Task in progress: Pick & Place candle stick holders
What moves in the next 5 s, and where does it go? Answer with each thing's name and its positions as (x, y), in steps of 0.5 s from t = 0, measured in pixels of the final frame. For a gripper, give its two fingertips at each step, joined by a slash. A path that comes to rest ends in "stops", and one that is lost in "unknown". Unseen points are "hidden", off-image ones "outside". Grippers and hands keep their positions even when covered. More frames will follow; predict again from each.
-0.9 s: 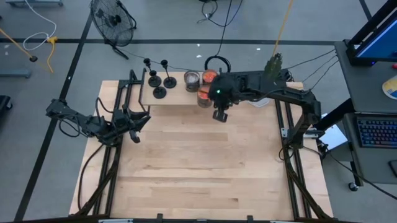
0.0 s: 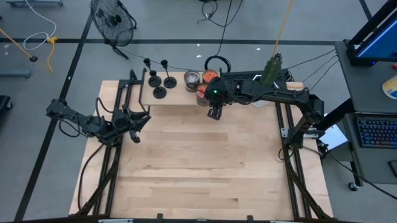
robot's left gripper: (149, 112)/(151, 116) (149, 112)/(151, 116) (149, 112)/(151, 116) (149, 112)/(151, 116) (151, 119)/(152, 124) (159, 126)/(159, 131) (161, 118)/(161, 123) (153, 122)/(153, 127) (156, 127)/(155, 132) stops
robot's right gripper: (210, 100)/(210, 100) (208, 97)/(208, 97) (210, 97)/(210, 97) (227, 104)/(227, 104) (242, 116)/(242, 116) (252, 122)/(252, 122) (257, 123)/(257, 123) (260, 122)/(260, 122) (254, 126)/(254, 126) (254, 128)/(254, 128) (250, 129)/(250, 129)

